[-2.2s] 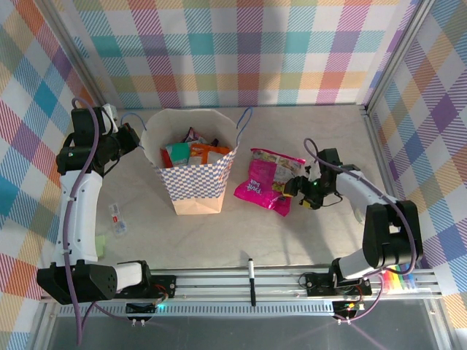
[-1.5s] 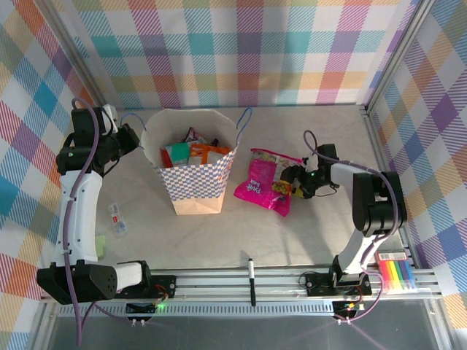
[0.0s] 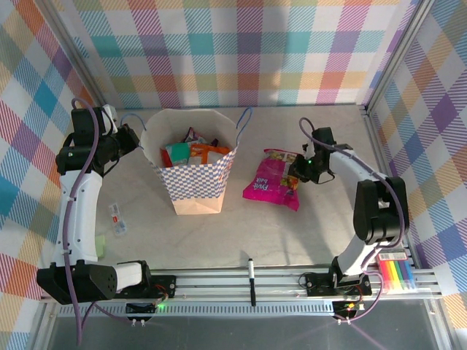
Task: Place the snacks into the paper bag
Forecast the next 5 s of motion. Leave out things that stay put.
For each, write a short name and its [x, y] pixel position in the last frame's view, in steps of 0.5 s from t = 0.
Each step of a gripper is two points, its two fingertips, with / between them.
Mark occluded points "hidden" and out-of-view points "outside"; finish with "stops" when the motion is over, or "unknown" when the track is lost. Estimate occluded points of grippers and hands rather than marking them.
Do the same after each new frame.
pink snack bag: [276, 179] [283, 180] [286, 176] [284, 164] [283, 150] [288, 140] [281, 129] [258, 120] [231, 114] [212, 120] [198, 126]
robot's right gripper: [290, 175]/[292, 176] [296, 171]/[298, 172] [298, 164]/[300, 165] [290, 150]/[292, 150] [291, 136]/[294, 136] [299, 130]/[302, 130] [293, 119]/[296, 118] [269, 105]/[271, 105] [238, 101]/[240, 100] [213, 99]/[214, 98] [197, 111]/[199, 110]

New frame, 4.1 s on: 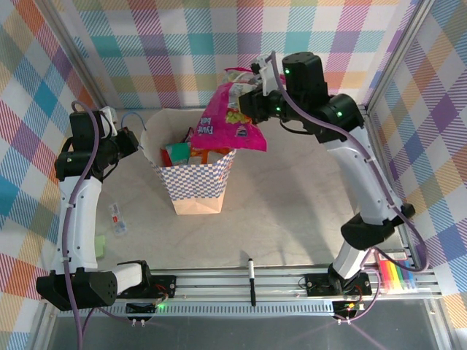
pink snack bag: [231, 114] [209, 121] [197, 127] [193, 131] [192, 138] [191, 142] stops
robot's right gripper: [238, 101]/[240, 100] [213, 99]/[215, 98] [197, 111]/[199, 110] [193, 118]/[194, 118] [186, 137]/[187, 136] [188, 140]/[189, 138] [189, 143]/[190, 142] [180, 141]/[181, 140] [182, 135]/[183, 134] stops

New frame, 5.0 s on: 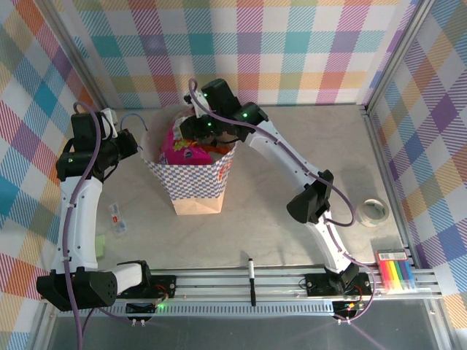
pink snack bag: [188, 142] [192, 144] [193, 146] [193, 147] [193, 147] [194, 146] [194, 146] [194, 146] [195, 146] [202, 141] [213, 138]
blue checkered paper bag: [192, 157] [192, 157] [192, 157] [191, 157] [191, 157] [191, 157] [191, 157] [191, 157] [192, 157] [200, 153] [212, 150]
robot's left gripper: [129, 142]/[131, 141] [129, 142]/[131, 141] [130, 142]/[132, 141] [130, 142]/[132, 141] [130, 142]/[132, 141] [131, 140]/[134, 139] [132, 135]/[136, 134] [131, 134]/[136, 132] [131, 125]/[135, 124] [151, 119]/[151, 119] [179, 114]/[179, 114]
robot's right gripper: [181, 132]/[182, 132] [194, 130]/[208, 125] [201, 126]/[204, 124] [188, 147]/[192, 145] [201, 144]/[206, 142] [217, 129]/[234, 123] [233, 124]/[252, 120] [248, 121]/[268, 120] [230, 117]/[244, 116] [225, 104]/[225, 104] [239, 100]/[239, 100]

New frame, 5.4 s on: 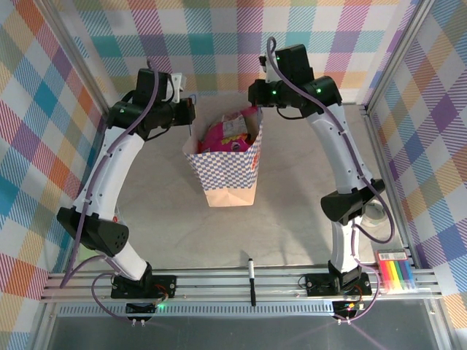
robot's left gripper: [193, 111]/[193, 111] [196, 113]/[197, 113] [196, 112]/[198, 111] [180, 106]/[195, 106] [137, 121]/[154, 117] [144, 164]/[161, 161] [144, 168]/[160, 165] [147, 160]/[163, 157] [151, 173]/[167, 171] stops
robot's right gripper: [249, 95]/[250, 95] [256, 95]/[256, 95] [262, 108]/[263, 108] [267, 103]/[284, 103] [301, 117]/[327, 120] [320, 150]/[342, 161] [321, 161]/[343, 170] [322, 169]/[345, 175] [318, 169]/[341, 173] [309, 166]/[332, 167] [308, 168]/[331, 168]

